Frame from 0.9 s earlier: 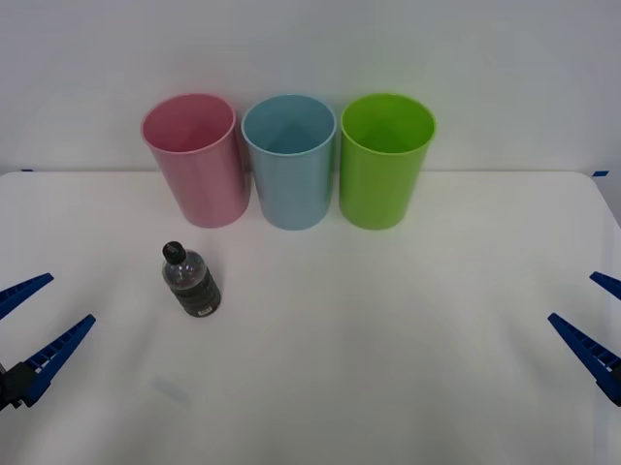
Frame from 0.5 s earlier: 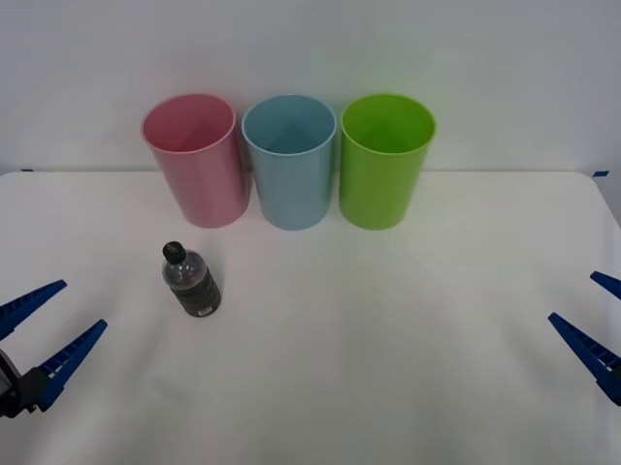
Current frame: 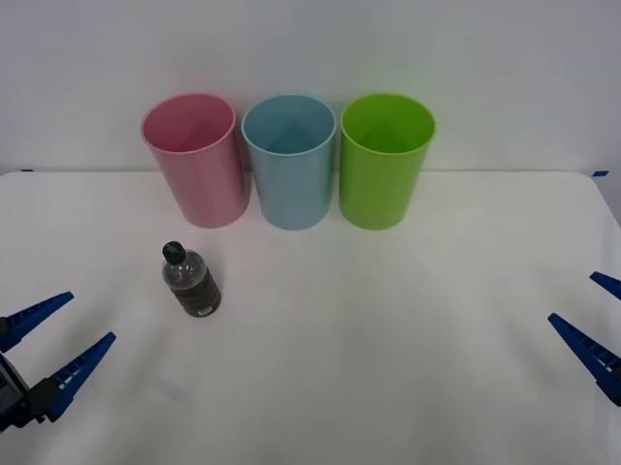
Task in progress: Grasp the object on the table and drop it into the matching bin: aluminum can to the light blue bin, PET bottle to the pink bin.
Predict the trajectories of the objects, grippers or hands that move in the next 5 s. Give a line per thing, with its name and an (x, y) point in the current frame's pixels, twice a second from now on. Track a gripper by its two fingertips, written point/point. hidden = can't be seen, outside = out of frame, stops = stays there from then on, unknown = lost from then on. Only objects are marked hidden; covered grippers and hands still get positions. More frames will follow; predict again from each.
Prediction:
PET bottle with black cap and dark label: (191, 281) (191, 281) (191, 281) (191, 281) (191, 281) (191, 281) (191, 281) (191, 281) (188, 282) (143, 289) (64, 267)
robot's left gripper: (109, 332)/(69, 295) (127, 339)/(83, 306) (149, 331)/(106, 301) (175, 315)/(133, 287) (193, 303)/(148, 276) (209, 291)/(166, 266) (221, 283)/(179, 259) (220, 283)/(182, 260) (204, 276)/(195, 270) (158, 283)/(149, 277) (77, 259)/(66, 255)

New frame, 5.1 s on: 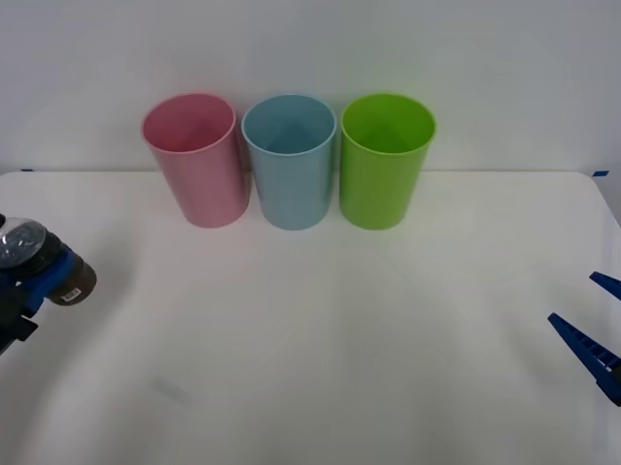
PET bottle with black cap and dark label: (41, 260) (35, 178) (57, 101) (110, 64) (155, 44) (180, 91) (202, 147) (208, 171) (208, 178) stops
robot's left gripper: (61, 247)/(50, 243) (47, 169)/(37, 166) (69, 85)/(59, 84) (128, 54)/(118, 53) (174, 36)/(163, 35) (185, 37)/(174, 35) (202, 38)/(156, 32) (195, 59)/(149, 54) (151, 96)/(108, 88) (99, 145)/(57, 131) (54, 213)/(14, 189)

